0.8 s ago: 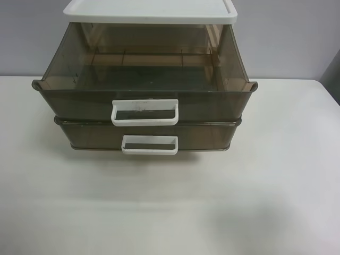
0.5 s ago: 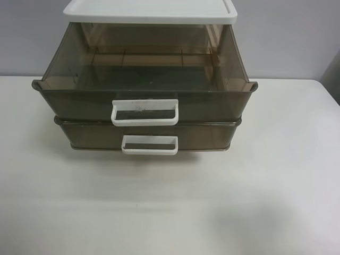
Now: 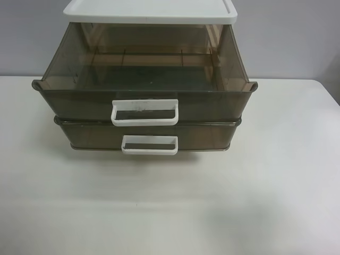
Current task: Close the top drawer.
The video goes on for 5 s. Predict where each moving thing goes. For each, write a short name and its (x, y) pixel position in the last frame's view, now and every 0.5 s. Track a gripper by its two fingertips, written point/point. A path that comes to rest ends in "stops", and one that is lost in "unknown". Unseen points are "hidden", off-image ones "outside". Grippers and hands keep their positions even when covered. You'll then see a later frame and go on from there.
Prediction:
translucent brown drawer with white handle: (146, 75) (146, 75) (146, 75) (146, 75) (146, 75) (147, 69) (149, 57) (150, 46) (151, 39) stops
black robot gripper: outside outside outside outside (128, 214)/(140, 217) (127, 199)/(138, 202) (126, 164)/(136, 167) (111, 120)/(120, 124) (110, 93)/(118, 98) outside outside

